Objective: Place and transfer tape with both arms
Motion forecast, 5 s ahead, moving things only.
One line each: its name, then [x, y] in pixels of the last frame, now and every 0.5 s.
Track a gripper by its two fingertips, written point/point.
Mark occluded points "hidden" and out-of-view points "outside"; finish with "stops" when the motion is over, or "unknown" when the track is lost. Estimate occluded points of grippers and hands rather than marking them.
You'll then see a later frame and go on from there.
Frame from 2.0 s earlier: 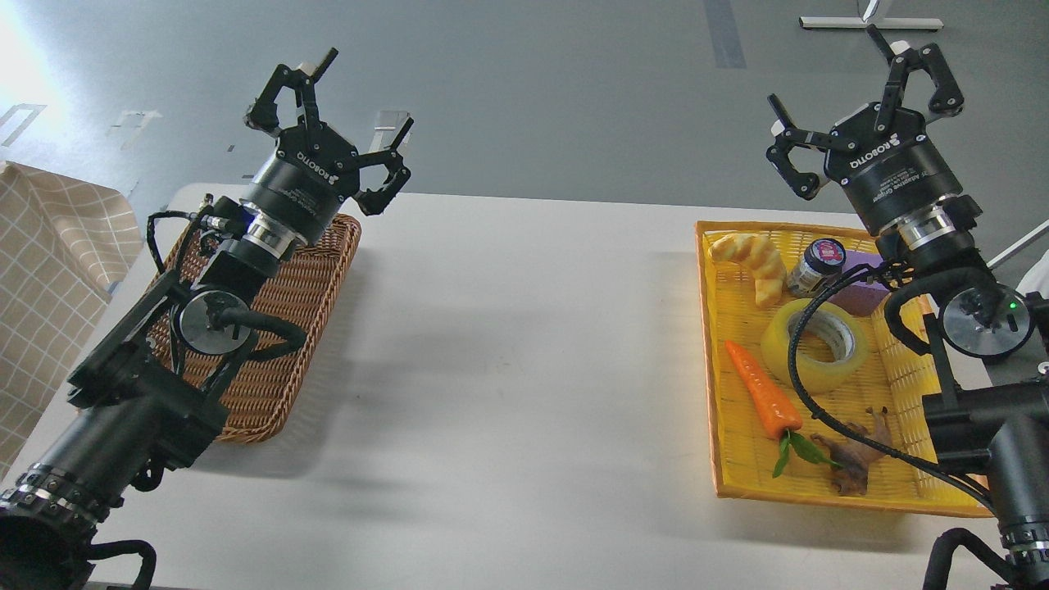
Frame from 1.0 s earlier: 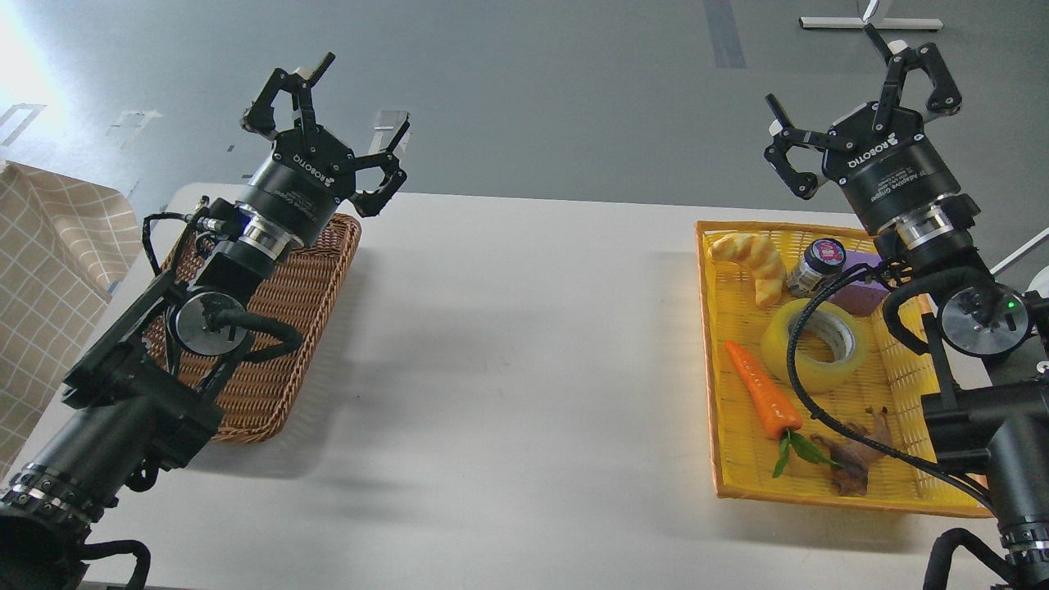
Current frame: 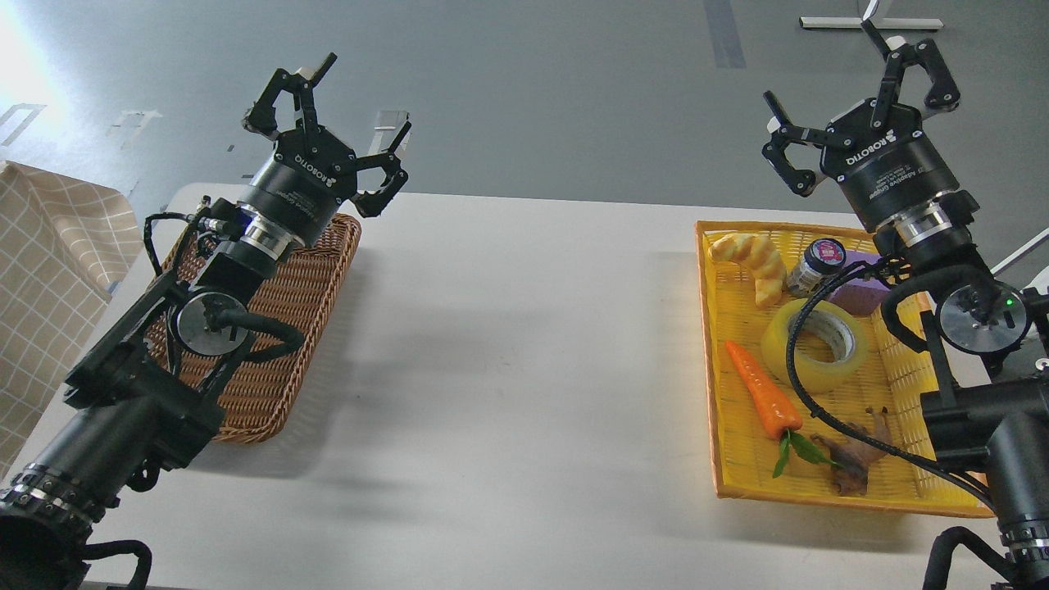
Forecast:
yellow tape roll: [813, 344] [813, 344] [813, 344] [813, 344] [813, 344] [813, 344] [813, 344] [813, 344] [813, 344] [813, 341] [815, 310]
robot's left gripper: [330, 59]/[399, 120] [330, 57]/[399, 118] [330, 57]/[399, 118] [328, 54]/[398, 115] [312, 45]/[385, 107] [313, 45]/[386, 107] [312, 44]/[384, 106] stops
robot's right gripper: [868, 23]/[776, 86] [867, 22]/[775, 86] [865, 23]/[775, 90] [795, 76]/[775, 157] [794, 162]/[838, 203] [818, 244]/[881, 261] [832, 298]/[899, 308] [839, 323]/[901, 329] [837, 329]/[890, 335] [822, 342]/[853, 346] [838, 340]/[838, 340]

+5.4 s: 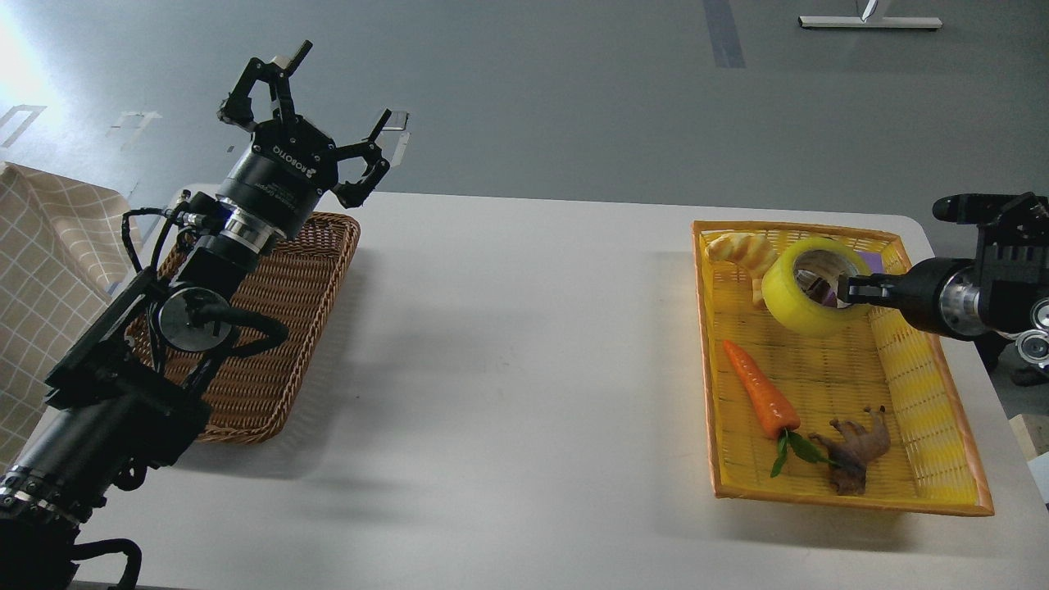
yellow tape roll: [816, 287] [744, 205] [632, 229] [538, 290] [542, 315] [542, 317] [540, 324] [544, 333] stops
robot's right gripper: [849, 288]/[849, 288] [805, 182]/[805, 182] [672, 215]/[672, 215] [571, 274]/[571, 274] [565, 305]/[565, 305] [569, 305]/[569, 305] [566, 312]/[566, 312] [570, 321]/[570, 321] [553, 327]/[582, 318] [540, 323]/[587, 310] [498, 304]/[558, 288]

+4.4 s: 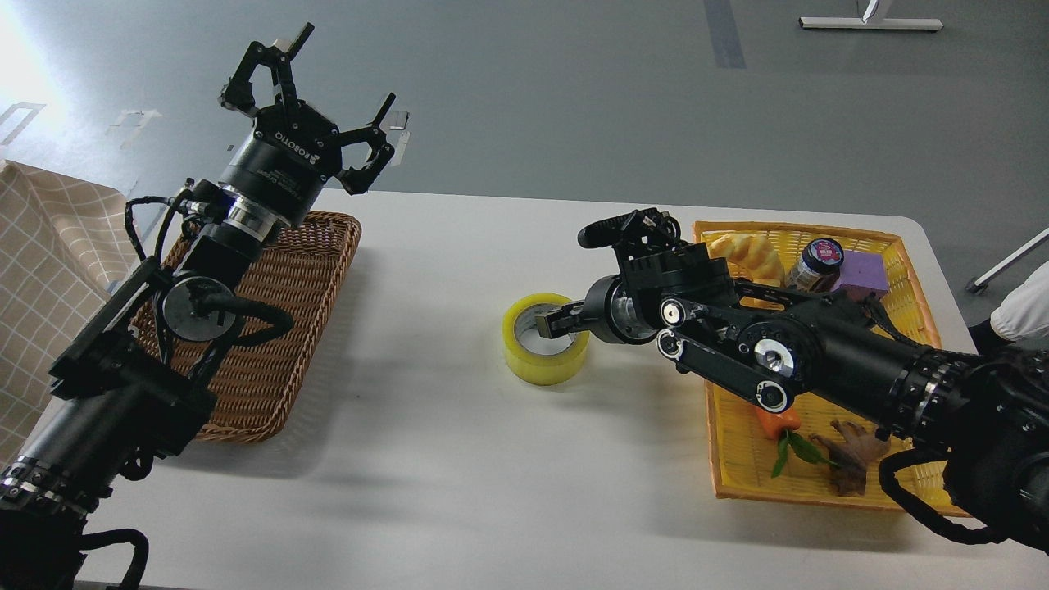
robot's left gripper: [307, 29]/[383, 91] [307, 31]/[383, 93] [308, 30]/[384, 92] [312, 26]/[387, 89] [310, 21]/[385, 85] [327, 14]/[396, 83] outside/[423, 68] outside/[454, 67] [503, 98]/[473, 132] [528, 191]/[477, 183] [522, 237]/[468, 211]
robot's right gripper: [543, 326]/[588, 313] [491, 315]/[550, 298] [584, 189]/[645, 193] [727, 42]/[724, 112] outside outside outside/[909, 16] outside/[914, 38] [1042, 6]/[914, 48] outside/[901, 41] [1018, 6]/[893, 50]

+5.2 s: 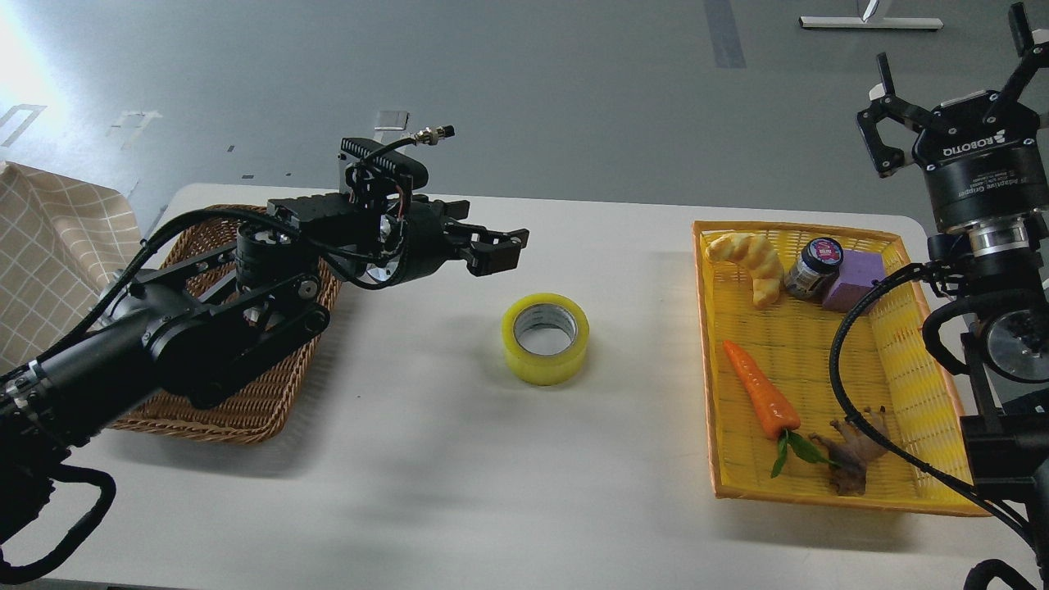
yellow tape roll: [546, 338] [546, 338] [546, 338] [546, 338] [546, 338] [546, 338] [550, 331] [555, 323] [558, 275] [518, 222] [457, 200]
robot's left gripper: [525, 236]/[470, 210] [517, 258]/[463, 229] [535, 289]/[484, 255] [546, 303]/[495, 270] [560, 316]/[512, 286] [546, 318]/[502, 293] [540, 323]/[511, 306] [527, 327]/[527, 327] [541, 253]/[541, 253] [498, 199]/[498, 199] [432, 175]/[432, 175]
robot's right gripper: [1017, 6]/[893, 50] outside/[897, 28] outside/[897, 19] outside/[894, 23] outside/[890, 27] outside/[883, 32] outside/[881, 32] outside/[881, 33] outside/[881, 34] [1002, 0]/[880, 46] [999, 4]/[878, 50]

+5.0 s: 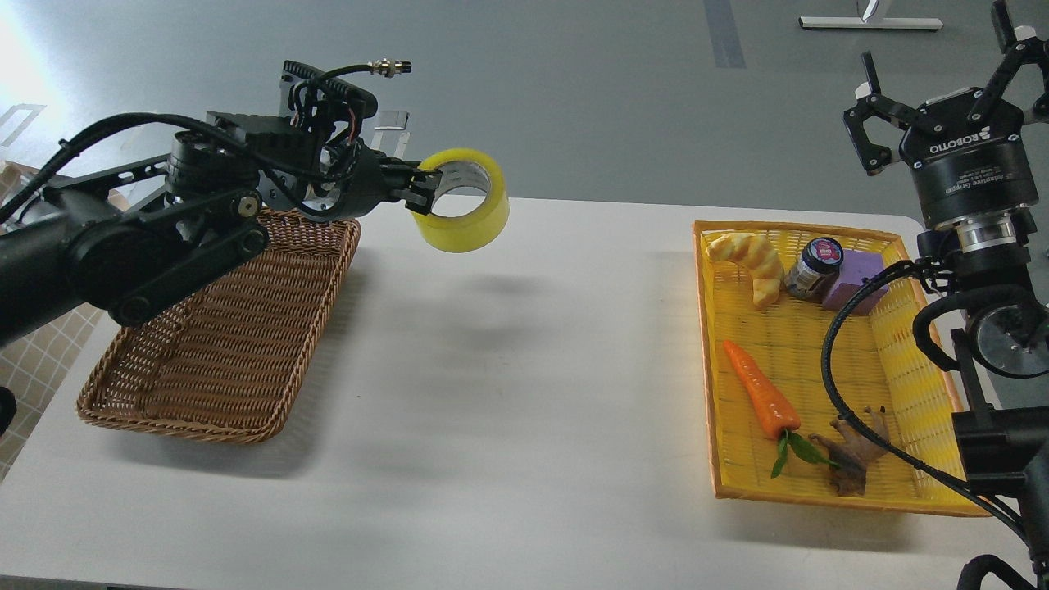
yellow tape roll: [461, 200] [356, 187] [293, 225] [252, 261] [241, 291] [235, 302] [230, 308] [226, 313] stops
robot's left gripper: [434, 176]/[434, 176] [332, 163]/[332, 163] [263, 202]/[263, 202] [222, 238]/[222, 238] [208, 274]/[208, 274] [197, 289]/[197, 289] [190, 295]/[190, 295] [211, 297]/[169, 294] [233, 255]/[184, 254] [326, 24]/[293, 73] outside

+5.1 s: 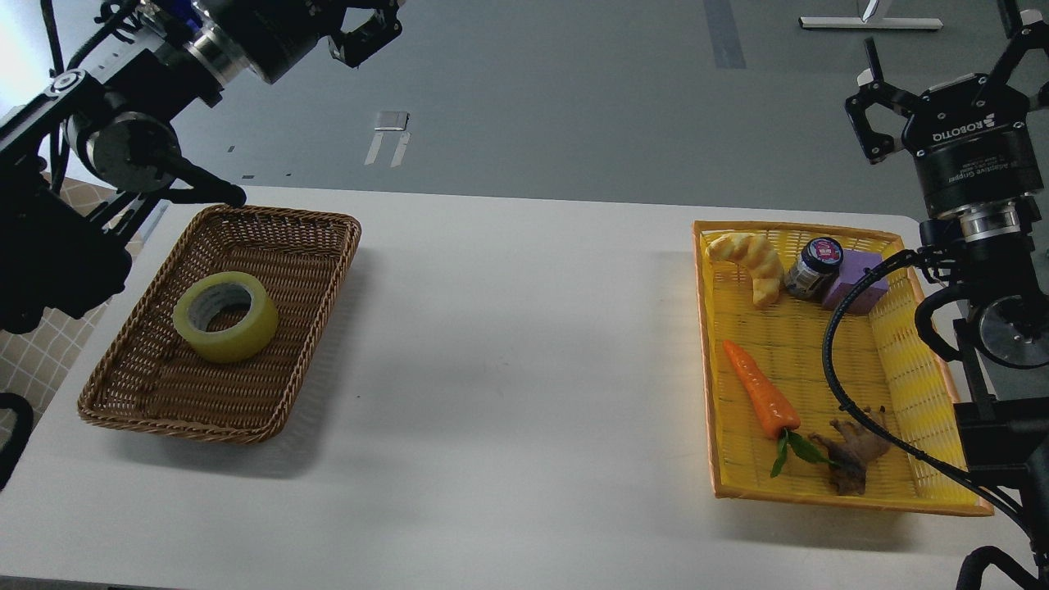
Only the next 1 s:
robot's left gripper: outside outside/[402, 12] outside/[404, 34]
robot's right gripper: outside/[881, 34] outside/[860, 44] outside/[813, 34]

